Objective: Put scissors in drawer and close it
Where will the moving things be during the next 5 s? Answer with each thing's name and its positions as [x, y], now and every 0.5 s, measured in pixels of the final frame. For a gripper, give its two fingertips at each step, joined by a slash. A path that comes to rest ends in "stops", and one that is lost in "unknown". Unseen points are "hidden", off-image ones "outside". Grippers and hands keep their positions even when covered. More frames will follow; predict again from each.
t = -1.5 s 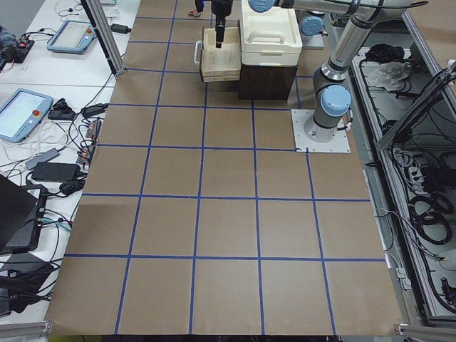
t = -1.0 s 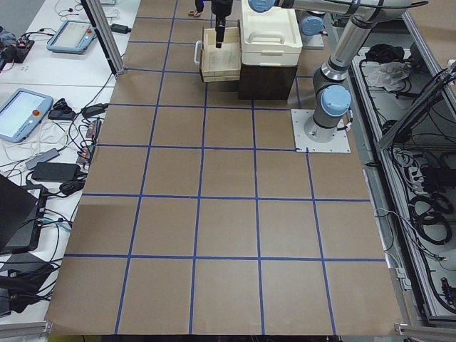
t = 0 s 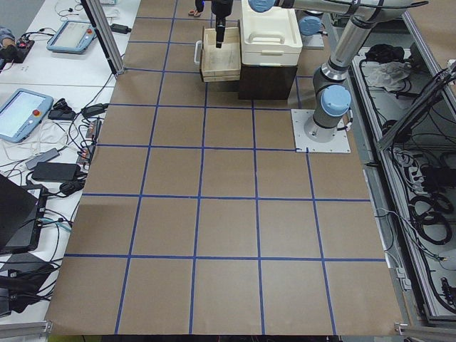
robot's right gripper: outside outside outside outside outside [202, 0]/outside [201, 3]/outside [200, 5]/[190, 2] [200, 5]/[191, 3] [201, 7]/[191, 4] [199, 7]/[193, 6]

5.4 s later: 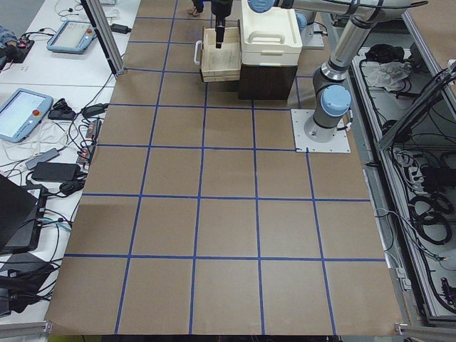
orange-handled scissors: [194, 11] [191, 2] hidden hidden hidden [207, 7] [208, 20] [209, 32] [210, 41] [212, 45] [214, 49]
robot's right gripper: [198, 6]/[194, 5] outside outside outside outside [209, 2]/[204, 1] [212, 18]/[206, 17] [212, 29]/[207, 29] [213, 36]/[208, 36] [216, 40]/[211, 40] [219, 43]/[213, 43]

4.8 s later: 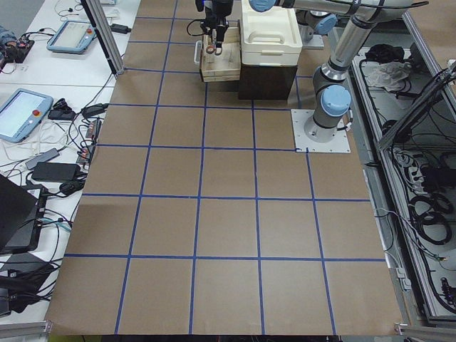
orange-handled scissors: [214, 47] [215, 52] [217, 56] [217, 56] [217, 56] [217, 56] [217, 56] [217, 56] [217, 56] [217, 56] [222, 55]
robot's left gripper: [219, 48]/[219, 33] [219, 48]/[219, 33] [217, 47]/[218, 33] [216, 49]/[216, 35] [217, 49]/[209, 36] [216, 47]/[204, 37] [208, 47]/[199, 36] [190, 52]/[188, 39] [183, 61]/[184, 48] [189, 64]/[189, 52] [196, 65]/[196, 53]
robot's right gripper: [218, 42]/[212, 42] [221, 45]/[214, 45] [223, 39]/[206, 37] [212, 22]/[197, 15] [209, 3]/outside outside outside stops

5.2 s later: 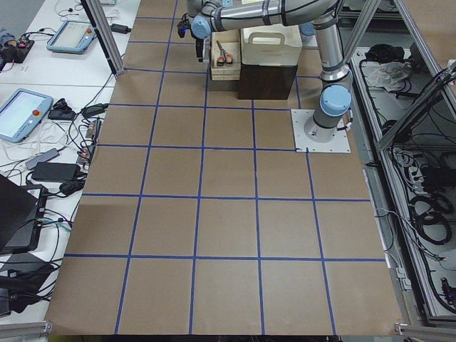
wooden drawer with white handle: [229, 54] [241, 54] [253, 54] stops
robot's left gripper: [201, 62]/[202, 50] [216, 64]/[217, 53] [229, 64]/[230, 53] [227, 62]/[228, 51] [214, 44]/[215, 33] [228, 35]/[228, 23] [235, 42]/[234, 29] [228, 46]/[227, 32] stops

